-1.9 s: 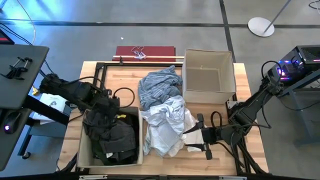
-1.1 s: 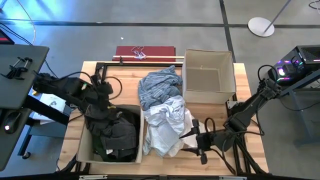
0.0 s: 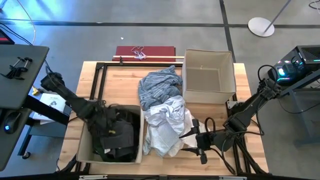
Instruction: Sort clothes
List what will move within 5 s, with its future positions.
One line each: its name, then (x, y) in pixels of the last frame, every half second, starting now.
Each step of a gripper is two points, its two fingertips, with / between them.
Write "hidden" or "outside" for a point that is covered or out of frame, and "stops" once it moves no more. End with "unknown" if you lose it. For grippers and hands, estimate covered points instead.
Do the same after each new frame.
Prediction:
dark gray garment: (110, 130) (108, 130) (105, 130) (110, 133) (114, 136) stops
light blue shirt: (163, 125) (163, 125) (163, 125) (163, 125) (163, 125) (163, 125) (163, 125) (163, 125) (165, 125) (166, 124) (188, 86)
robot's left gripper: (106, 120)/(106, 120) (107, 120)/(107, 120) (105, 123)/(105, 123) (133, 123)/(133, 123) (149, 123)/(149, 123) stops
robot's right gripper: (181, 149)/(179, 139) (181, 149)/(179, 139) (181, 149)/(179, 139) (169, 137)/(168, 128) (167, 136)/(167, 133) (174, 125)/(174, 124) (183, 123)/(183, 120) (171, 128)/(171, 117) (170, 129)/(170, 128) (170, 118)/(170, 117) (206, 73)/(207, 72)

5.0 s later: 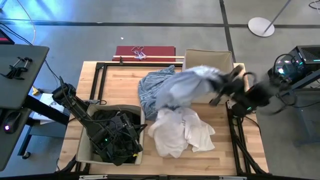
light blue shirt: (188, 86) (226, 53) (220, 63) (214, 73) (207, 80) (206, 82) stops
robot's left gripper: (148, 124)/(148, 124) (148, 124)/(148, 124) (148, 124)/(148, 124) (149, 120)/(149, 120) (150, 116)/(150, 116) (150, 119)/(150, 119) (149, 122)/(149, 122) stops
robot's right gripper: (206, 73)/(207, 72) (264, 25)/(266, 24) (244, 38)/(246, 38) (225, 53)/(226, 52) (201, 69)/(202, 68) (200, 81)/(201, 80) (198, 87)/(201, 85) (197, 88)/(203, 84) (200, 72)/(208, 68) (197, 69)/(203, 61) (182, 109)/(182, 96)

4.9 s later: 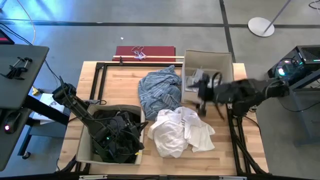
white shirt: (174, 131) (174, 131) (174, 131) (174, 129) (173, 128) (170, 124) (171, 109) (192, 72) (221, 46) (215, 57) (209, 67)
robot's right gripper: (184, 99)/(186, 87) (174, 140)/(170, 128) (169, 145)/(165, 135) (167, 139)/(164, 130) (164, 134)/(164, 134) (162, 127)/(162, 127) (173, 106)/(173, 106) (203, 61)/(203, 61) (242, 23)/(243, 23) (223, 31)/(224, 31) (205, 52)/(205, 51)

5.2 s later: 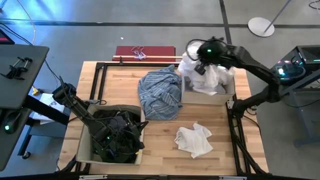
white shirt: (206, 71) (205, 74) (205, 77) stops
robot's right gripper: (200, 57)/(200, 57) (195, 68)/(195, 68) (202, 77)/(202, 77) (200, 81)/(200, 80) (200, 82)/(201, 80) (197, 78)/(202, 73) (195, 63)/(200, 57) (190, 110)/(188, 98) (188, 147)/(184, 137) (191, 153)/(188, 145) (194, 143)/(192, 136)

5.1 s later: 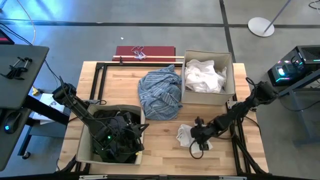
small white cloth: (193, 138) (192, 138) (182, 138) (181, 104) (198, 74) (206, 69) (203, 78) (205, 82) (205, 80) (202, 75) (202, 74)
robot's right gripper: (194, 141)/(193, 135) (193, 138)/(193, 138) (183, 136)/(183, 136) (185, 103)/(185, 103) (207, 62)/(207, 62) (212, 61)/(212, 61) (201, 84)/(201, 84) (201, 90)/(201, 90) (201, 89)/(203, 87) (198, 68)/(202, 65) (176, 70)/(178, 64)

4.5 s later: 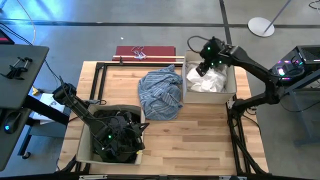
blue striped shirt: (160, 93) (160, 93) (160, 93) (161, 91) (163, 85) (166, 80) (174, 75) (192, 74) (206, 74) (206, 77) (207, 77)
robot's right gripper: (198, 68)/(202, 65) (176, 70)/(178, 64) (157, 99)/(156, 90) (162, 103)/(161, 94) (161, 106)/(161, 104) (162, 99)/(162, 98) (194, 55)/(195, 53) (216, 60)/(217, 59) (208, 75)/(209, 74) (207, 82)/(208, 81) (207, 83)/(210, 80)

